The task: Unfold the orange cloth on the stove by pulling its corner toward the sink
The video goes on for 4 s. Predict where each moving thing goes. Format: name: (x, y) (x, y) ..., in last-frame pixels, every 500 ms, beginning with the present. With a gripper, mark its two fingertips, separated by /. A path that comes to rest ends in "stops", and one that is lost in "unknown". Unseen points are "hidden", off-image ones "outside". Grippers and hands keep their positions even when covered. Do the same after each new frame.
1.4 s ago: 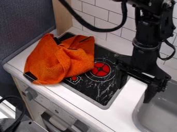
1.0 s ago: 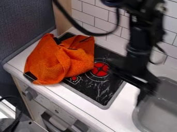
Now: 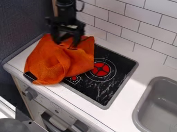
orange cloth: (58, 59) (58, 59) (58, 60) (60, 62) (72, 70) (88, 81) (92, 84) stops
black robot gripper: (57, 44)/(75, 47) (53, 55)/(69, 58) (57, 60)/(63, 62) (67, 63)/(72, 65) (97, 87)/(102, 89) (112, 115)/(117, 118) (111, 115)/(121, 120) (106, 92)/(127, 99) (87, 69)/(112, 76)

